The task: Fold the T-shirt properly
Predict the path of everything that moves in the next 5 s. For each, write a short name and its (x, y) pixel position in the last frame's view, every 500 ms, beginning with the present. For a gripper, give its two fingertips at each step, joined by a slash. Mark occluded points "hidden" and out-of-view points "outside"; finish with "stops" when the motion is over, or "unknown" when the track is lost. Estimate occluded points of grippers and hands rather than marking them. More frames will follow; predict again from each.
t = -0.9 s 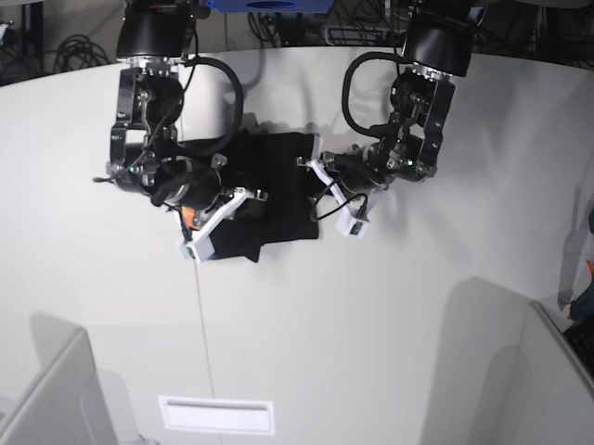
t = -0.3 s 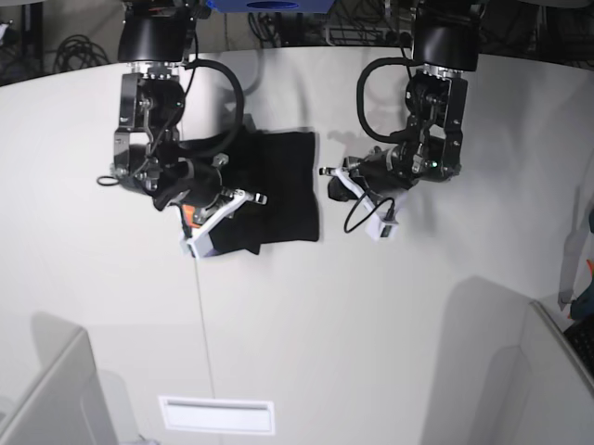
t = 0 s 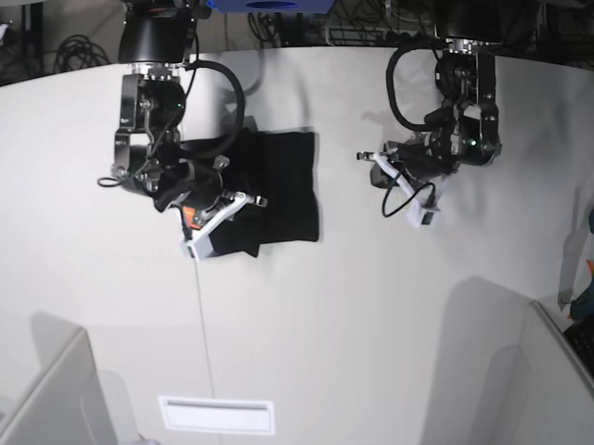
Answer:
black T-shirt with sun print: (251, 192) (252, 192) (254, 191) (257, 189) (258, 188) (258, 188) (258, 188) (263, 182) (287, 164) (301, 156) (307, 154)
robot's left gripper: (372, 182)/(372, 182) (414, 146)/(414, 145) (421, 151)/(421, 151) (428, 152)/(428, 152) (387, 163)/(387, 163) (346, 185)/(313, 176) (327, 196)/(296, 195) (298, 191)/(293, 190) (321, 192)/(316, 188) (325, 200)/(326, 193) (310, 199)/(313, 192)
robot's right gripper: (254, 216)/(250, 215) (267, 226)/(246, 218) (310, 219)/(286, 215) (350, 212)/(326, 213) (224, 227)/(224, 227) (195, 211)/(195, 211) (195, 201)/(194, 201) (156, 203)/(156, 203) (112, 185)/(112, 185) (120, 160)/(120, 160) (129, 135)/(128, 134)

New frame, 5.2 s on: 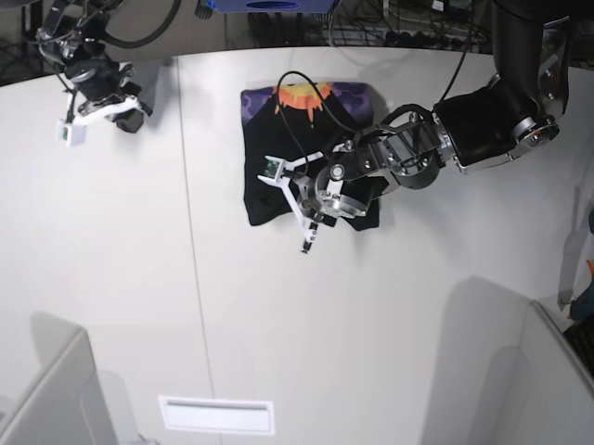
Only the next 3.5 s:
robot's left gripper: (310, 199)/(313, 193) (306, 210)/(312, 194) (293, 276)/(306, 230) (346, 259)/(346, 259) (454, 160)/(454, 160) outside outside outside
robot's right gripper: (129, 135)/(129, 135) (133, 134)/(133, 134) (133, 140)/(133, 140) (105, 122)/(105, 122) (104, 17)/(104, 17) outside outside outside

